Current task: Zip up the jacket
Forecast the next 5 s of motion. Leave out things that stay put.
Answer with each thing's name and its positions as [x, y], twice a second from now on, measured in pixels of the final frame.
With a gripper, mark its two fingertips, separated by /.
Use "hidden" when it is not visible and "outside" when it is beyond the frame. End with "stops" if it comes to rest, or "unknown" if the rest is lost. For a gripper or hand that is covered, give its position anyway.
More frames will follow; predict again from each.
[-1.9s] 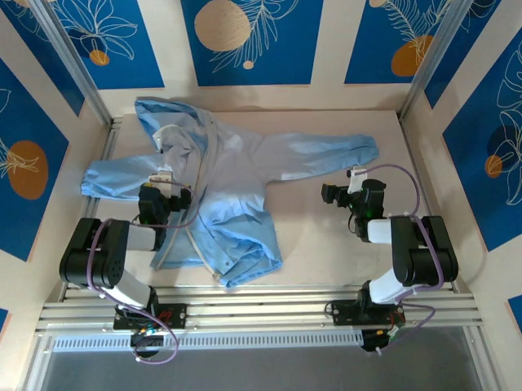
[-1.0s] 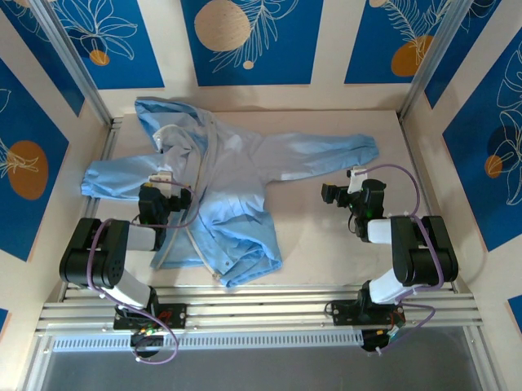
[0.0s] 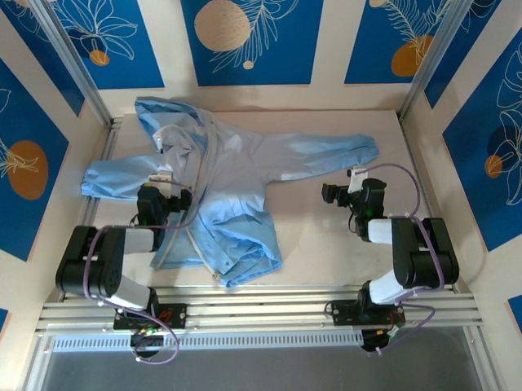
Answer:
blue and white jacket: [223, 184] [223, 184] [230, 184] [243, 181] [262, 175] [262, 175] [260, 175] [254, 178] [246, 181] stops
robot's left gripper: [156, 184]/[184, 186] [152, 183]/[177, 180] [195, 199]/[211, 199] [241, 187]/[256, 190] [236, 183]/[253, 186] [214, 225]/[231, 226] [221, 225]/[222, 225] [169, 205]/[169, 205] [105, 185]/[106, 185] [182, 196]/[183, 196] [237, 249]/[238, 249]
robot's right gripper: [328, 183]/[353, 182] [307, 164]/[333, 160] [249, 198]/[265, 193] [278, 218]/[294, 216] [287, 216]/[303, 215] [269, 228]/[288, 223] [267, 225]/[269, 225] [271, 212]/[273, 212] [268, 215]/[270, 215] [254, 227]/[256, 227] [258, 223]/[262, 223]

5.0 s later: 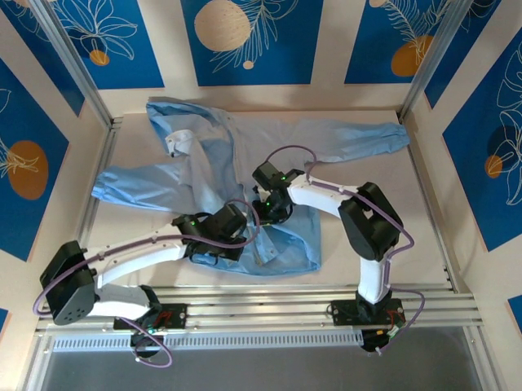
robot's left gripper: [238, 248]/[238, 249] [232, 242]/[232, 242] [232, 231]/[232, 231] [230, 232]/[232, 231] [220, 225]/[230, 225] [232, 235]/[240, 234] [225, 226]/[226, 226] [226, 213]/[226, 213] [225, 218]/[225, 218] [217, 220]/[222, 217] [197, 222]/[206, 217]
robot's right gripper: [258, 224]/[262, 223] [254, 214]/[268, 215] [231, 217]/[244, 222] [226, 219]/[229, 220] [229, 209]/[230, 210] [231, 215]/[232, 215] [233, 206]/[245, 208] [233, 205]/[241, 208] [228, 211]/[233, 214] [223, 213]/[223, 213] [226, 208]/[226, 208]

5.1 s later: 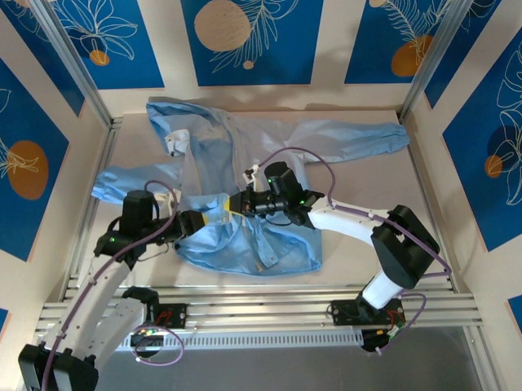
robot's left gripper: [201, 224]/[207, 221] [211, 223]/[215, 218] [212, 224]/[215, 218] [214, 221]/[215, 218] [215, 222]/[215, 222] [213, 232]/[213, 231] [212, 237]/[213, 237] [212, 236]/[213, 235] [213, 242]/[213, 241] [212, 247]/[212, 247] [211, 255]/[212, 255]
robot's right gripper: [225, 207]/[226, 207] [219, 210]/[219, 210] [215, 210]/[215, 210] [214, 210]/[214, 211] [213, 212]/[215, 213] [244, 218]/[254, 218] [263, 252]/[275, 250] [258, 226]/[259, 226] [236, 247]/[240, 246] [231, 258]/[244, 254] [234, 251]/[236, 251]

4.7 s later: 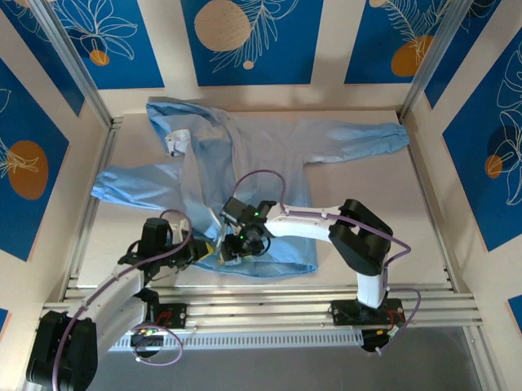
robot's left gripper: [211, 250]/[211, 250] [212, 251]/[212, 251] [223, 250]/[224, 249] [235, 255]/[235, 255] [239, 253]/[239, 253] [241, 242]/[241, 242] [244, 242]/[244, 242] [245, 236]/[245, 236] [227, 245]/[227, 244] [211, 254]/[211, 254] [213, 258]/[213, 258]
robot's right gripper: [228, 258]/[242, 255] [242, 243]/[243, 243] [252, 243]/[253, 243] [245, 252]/[256, 250] [248, 253]/[260, 252] [250, 236]/[250, 236] [263, 218]/[263, 218] [262, 224]/[262, 224] [244, 236]/[245, 235] [237, 247]/[251, 242] [231, 257]/[250, 252]

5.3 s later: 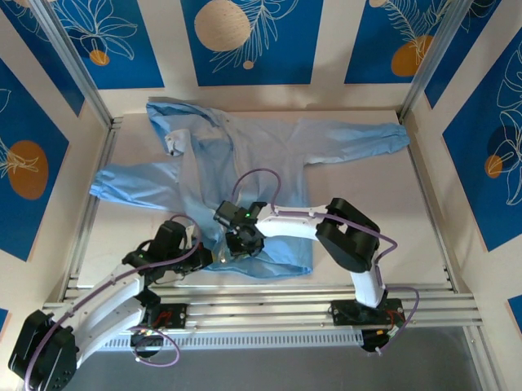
robot's left gripper: [213, 259]/[213, 259] [222, 246]/[222, 246] [229, 252]/[229, 252] [225, 259]/[225, 259] [222, 262]/[222, 262] [222, 259]/[222, 259] [229, 232]/[229, 232] [229, 221]/[229, 221] stops
robot's right gripper: [240, 250]/[242, 250] [254, 241]/[255, 241] [251, 247]/[258, 244] [237, 260]/[251, 258] [242, 260]/[255, 259] [258, 252]/[259, 252] [255, 231]/[256, 231] [260, 224]/[261, 224] [252, 225]/[252, 224] [250, 222]/[250, 222] [249, 221]/[249, 220]

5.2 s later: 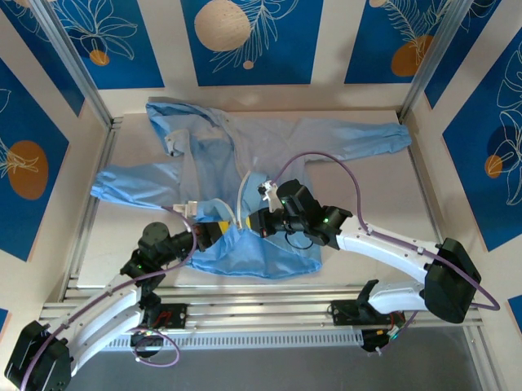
robot's left gripper: [226, 223]/[226, 223] [225, 221]/[225, 221] [226, 221]/[226, 221] [226, 223]/[226, 223] [225, 225]/[225, 225] [225, 229]/[225, 229] [224, 231]/[224, 231] [223, 234]/[224, 234] [225, 235]/[226, 235] [215, 233]/[223, 232] [218, 234]/[224, 233]

